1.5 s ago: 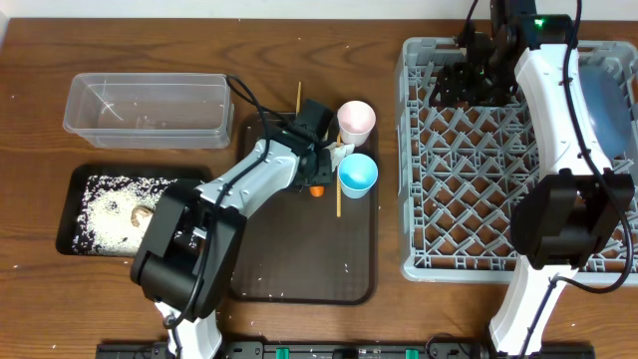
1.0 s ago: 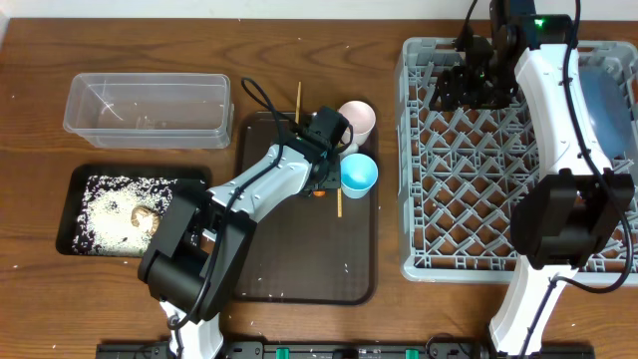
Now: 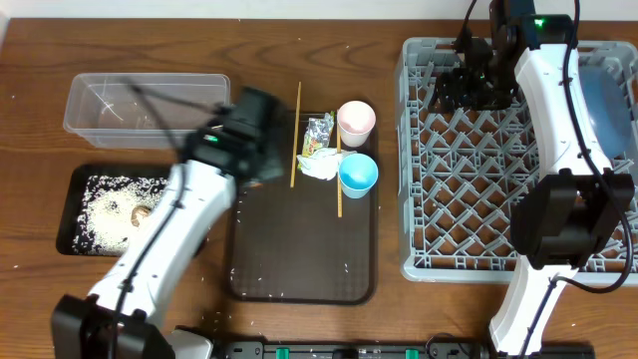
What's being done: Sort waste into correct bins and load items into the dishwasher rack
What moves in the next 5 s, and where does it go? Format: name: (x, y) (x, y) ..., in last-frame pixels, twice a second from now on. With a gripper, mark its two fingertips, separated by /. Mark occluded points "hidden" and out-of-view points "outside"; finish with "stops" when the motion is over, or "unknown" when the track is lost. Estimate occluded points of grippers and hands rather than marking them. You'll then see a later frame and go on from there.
orange carrot: (251, 158) hidden hidden hidden hidden (171, 182) stops
crumpled white napkin: (323, 164) (323, 164) (323, 164) (323, 164) (323, 164) (323, 164) (323, 164) (325, 163) (327, 160) (285, 132) (230, 96)
robot's left gripper: (242, 169)/(253, 165) (154, 189)/(161, 181) (156, 211)/(162, 202) (153, 217)/(166, 198) (180, 165)/(211, 149) (267, 159)/(301, 167) (293, 160)/(323, 175) (301, 160)/(323, 174) (312, 166)/(320, 173) (307, 153)/(308, 154) (237, 95)/(238, 96)

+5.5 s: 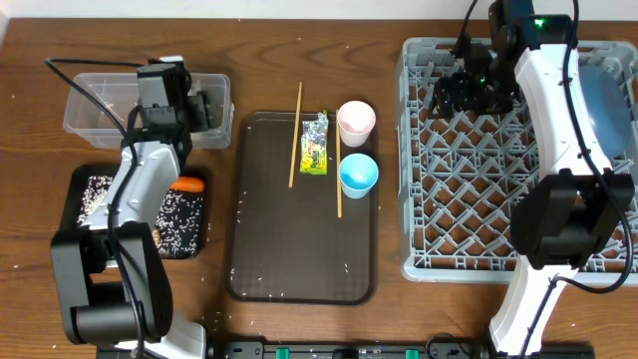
robot's left gripper: (163, 103)/(205, 100) (222, 94)/(270, 103) (279, 147)/(314, 172) (281, 155)/(314, 182) (290, 159)/(320, 187) (303, 156)/(330, 187) (311, 152)/(330, 177) (308, 160)/(309, 161) (301, 118)/(303, 120) (302, 123)/(327, 143) (283, 123)/(314, 143)

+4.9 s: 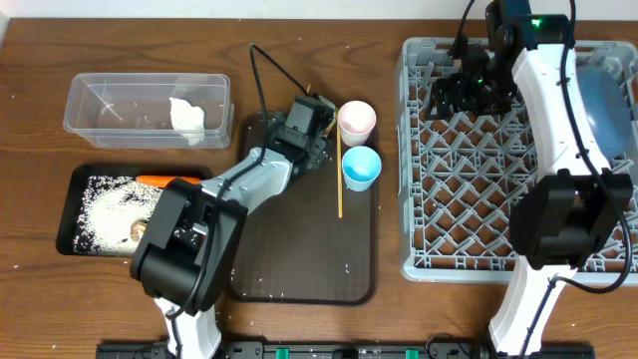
robot's left gripper: (284, 122)/(315, 142) (286, 129)/(317, 149) (287, 141)/(315, 164) (290, 144)/(318, 167) (295, 144)/(321, 165) (290, 152)/(317, 171) (287, 155)/(315, 175) (306, 162)/(331, 186) (300, 162)/(325, 185) (317, 174)/(318, 174) (305, 179)/(306, 179)

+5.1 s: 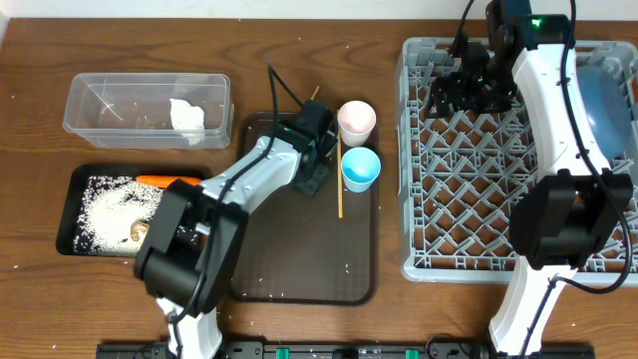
yellow and silver wrapper: hidden (308, 156) (310, 156) (310, 156) (310, 157) hidden (185, 116) (177, 115) (165, 115) stops
robot's left gripper: (304, 178)/(305, 178) (298, 144)/(324, 161) (303, 137)/(332, 154) (308, 142)/(329, 155) (316, 148)/(317, 148) (269, 84)/(270, 85) (168, 75)/(208, 75) (198, 85)/(242, 90) (293, 137)/(329, 156) (309, 144)/(341, 161) (323, 154)/(350, 163)
robot's right gripper: (428, 113)/(467, 111) (428, 114)/(467, 112) (428, 114)/(467, 112) (428, 114)/(467, 112) (428, 115)/(467, 112) (428, 115)/(467, 111) (428, 114)/(467, 111) (427, 114)/(466, 111) (417, 116)/(456, 111) stops

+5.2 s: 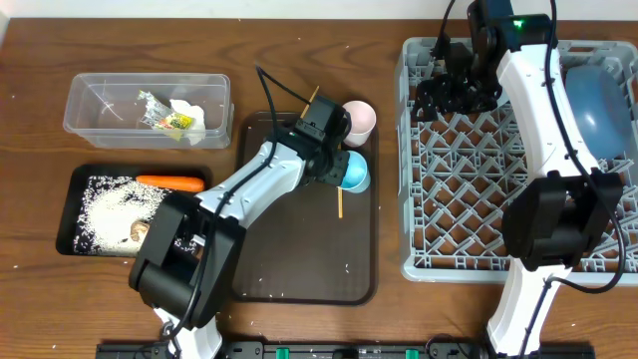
light blue cup: (351, 172) (347, 168) (382, 147) (409, 141) (414, 134) (393, 115) (378, 111) (378, 113) (377, 109) (379, 106) (400, 102)
robot's left gripper: (327, 165)/(343, 170) (336, 164)/(337, 164) (366, 139)/(367, 139) (400, 131)/(400, 132) (404, 125)/(405, 126) (380, 103)/(380, 104) (371, 107)/(371, 107) (373, 109)/(373, 110) (374, 104)/(374, 105) (371, 103)/(371, 103) (374, 104)/(377, 108)
robot's right gripper: (415, 116)/(454, 111) (417, 117)/(451, 112) (423, 101)/(453, 97) (492, 129)/(545, 106) (477, 125)/(520, 98) (453, 116)/(478, 84) (437, 129)/(439, 91) (398, 132)/(397, 93) (389, 127)/(389, 100) (382, 122)/(382, 100) (396, 116)/(396, 95)

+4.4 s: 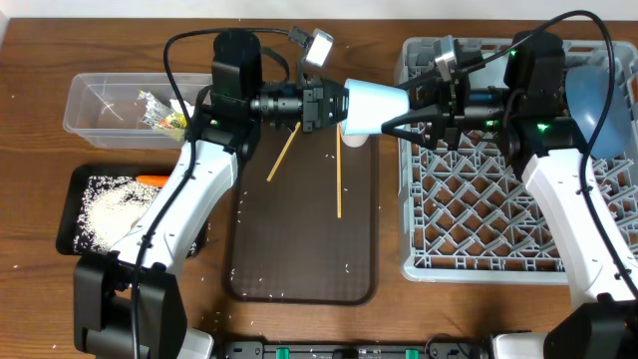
light blue cup: (375, 107) (395, 102) (416, 98) (440, 98) (477, 112) (508, 120) (498, 127) (492, 132) (489, 137) stops
robot's left gripper: (371, 103)/(371, 103) (375, 105)/(377, 108) (361, 95)/(363, 99) (342, 88)/(345, 91) (326, 108)/(332, 108) (316, 109)/(323, 109) (315, 111)/(323, 111) (315, 111)/(323, 111) (315, 111)/(323, 111) (314, 111)/(324, 111) (340, 127)/(352, 131)
robot's right gripper: (383, 121)/(382, 100) (388, 119)/(388, 98) (428, 105)/(430, 87) (441, 110)/(451, 104) (488, 116)/(511, 118) (514, 119)/(540, 124) (493, 130)/(518, 135) (488, 130)/(512, 134) (482, 128)/(516, 134) (472, 116)/(512, 122) (475, 96)/(521, 101)

